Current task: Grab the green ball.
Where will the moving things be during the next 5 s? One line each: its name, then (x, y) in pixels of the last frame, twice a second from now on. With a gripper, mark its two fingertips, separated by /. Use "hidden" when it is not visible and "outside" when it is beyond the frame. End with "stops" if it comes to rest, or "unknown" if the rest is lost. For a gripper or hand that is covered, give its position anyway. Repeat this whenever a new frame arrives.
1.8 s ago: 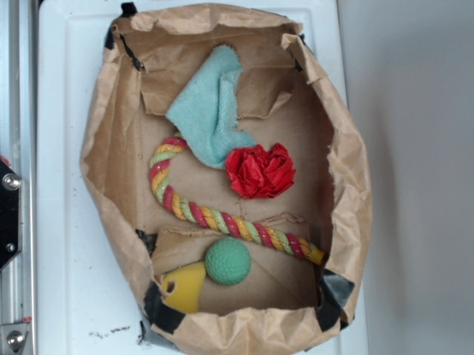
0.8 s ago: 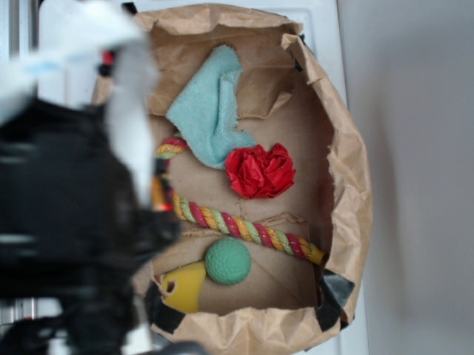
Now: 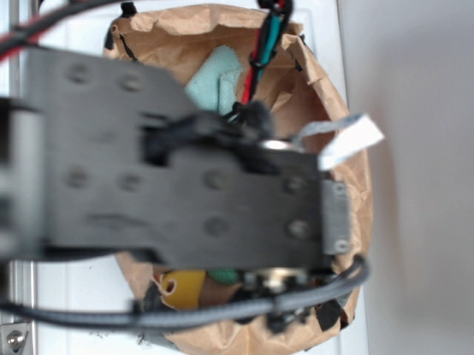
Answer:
black robot gripper: (204, 163)/(204, 255) (241, 165)/(241, 255) (268, 168)/(268, 256) (273, 170)/(273, 257) (273, 170)/(273, 257) (261, 179)/(261, 260) (242, 201)/(239, 274) (231, 229)/(223, 295) (226, 238)/(224, 300) (222, 247)/(218, 305) (218, 255)/(213, 311)

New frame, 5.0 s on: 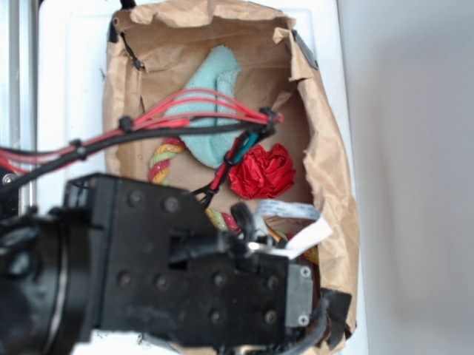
black robot gripper: (218, 255)/(213, 311) (221, 256)/(214, 311) (224, 258)/(214, 311) (226, 258)/(215, 310) (225, 256)/(218, 305) (228, 255)/(223, 303) (236, 251)/(231, 300) (248, 237)/(242, 286) (233, 222)/(227, 275) (184, 195)/(178, 253) (196, 134)/(193, 193)

